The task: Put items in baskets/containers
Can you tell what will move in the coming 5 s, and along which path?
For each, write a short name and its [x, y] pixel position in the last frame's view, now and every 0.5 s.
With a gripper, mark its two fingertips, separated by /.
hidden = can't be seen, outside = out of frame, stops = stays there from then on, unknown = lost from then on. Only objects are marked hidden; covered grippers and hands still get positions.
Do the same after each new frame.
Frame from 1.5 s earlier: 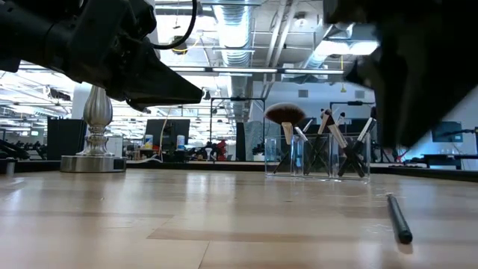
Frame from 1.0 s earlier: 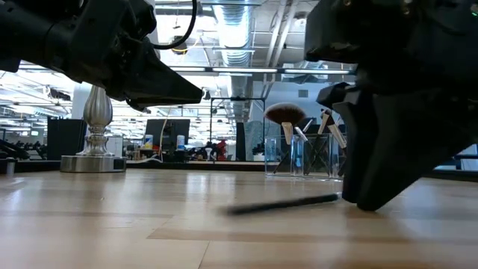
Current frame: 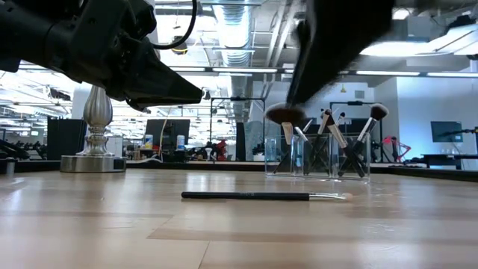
thin black makeup brush: [267, 196] [267, 196] [267, 196] [267, 196] [263, 195] [246, 187] [238, 179] [232, 172] [222, 154] [187, 78] [168, 31]
robot's left gripper: [200, 100]/[201, 97] [200, 99]/[200, 97] [204, 98]/[204, 95] [204, 98]/[205, 95] [204, 98]/[204, 94] [216, 94]/[207, 80] [219, 166]/[212, 161] [211, 176]/[206, 171] [212, 173]/[212, 172] [207, 114]/[207, 113] [169, 33]/[169, 33]
robot's right gripper: [298, 107]/[291, 107] [346, 25]/[340, 32] [302, 135]/[299, 141] [302, 196]/[299, 193] [289, 202]/[289, 202] [269, 188]/[269, 188] [258, 176]/[258, 176] [254, 169]/[254, 170] [251, 165]/[251, 165] [261, 2]/[260, 21] outside/[247, 20]

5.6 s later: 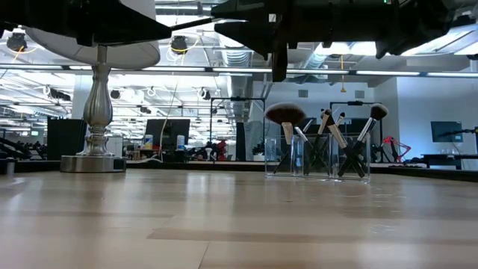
thin black makeup brush: [169, 30] [172, 28] [225, 43] [275, 95] [283, 131] [286, 147] stops
robot's left gripper: [170, 33]/[170, 33] [183, 38]/[183, 36] [183, 44]/[184, 40] [184, 40]/[183, 34] [184, 40]/[183, 34] [161, 15]/[161, 14] [139, 29]/[139, 29] [139, 60]/[139, 60] [137, 44]/[137, 44] [138, 58]/[138, 58] [139, 63]/[139, 63]
robot's right gripper: [214, 13]/[216, 26] [214, 12]/[215, 15] [264, 12]/[264, 12] [292, 70]/[292, 70] [288, 114]/[290, 114] [295, 47]/[298, 51] [327, 15]/[325, 19] [346, 27]/[344, 31] [369, 47]/[367, 51] [379, 69]/[375, 72] [379, 71]/[375, 74]

